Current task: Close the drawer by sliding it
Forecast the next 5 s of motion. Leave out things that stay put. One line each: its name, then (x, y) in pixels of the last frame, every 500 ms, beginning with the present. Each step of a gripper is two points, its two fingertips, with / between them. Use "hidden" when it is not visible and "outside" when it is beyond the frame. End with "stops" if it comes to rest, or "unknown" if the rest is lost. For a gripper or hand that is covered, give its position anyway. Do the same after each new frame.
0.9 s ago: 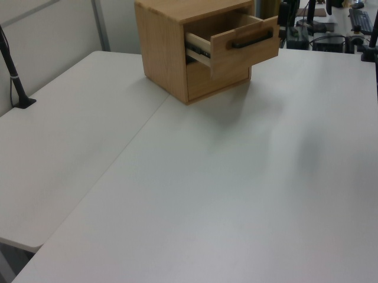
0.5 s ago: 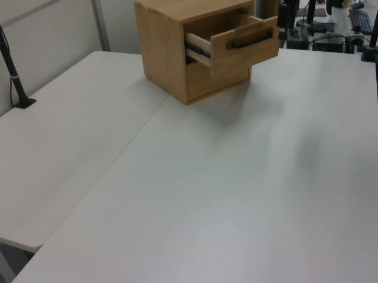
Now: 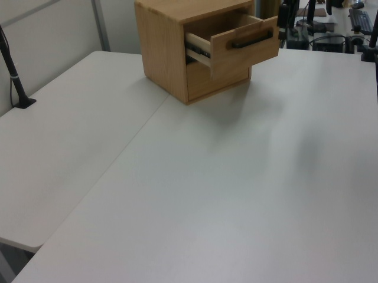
wooden drawer with black handle: (233, 42) (233, 42) (233, 42) (233, 42) (230, 41) (221, 36) (214, 33) stops
gripper: (290, 28)/(282, 39) (292, 25)/(283, 35) (283, 29)/(270, 38) (258, 48)/(256, 49) (250, 50)/(250, 50) (240, 41)/(240, 41) (231, 36)/(231, 36) stops

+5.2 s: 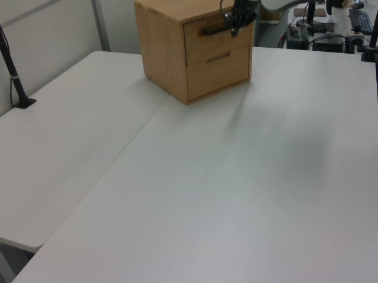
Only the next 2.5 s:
gripper: (233, 34)/(233, 34) (248, 41)/(248, 41) (271, 45)/(271, 45) (279, 47)/(278, 48) (283, 37)/(276, 47) (285, 30)/(277, 40)

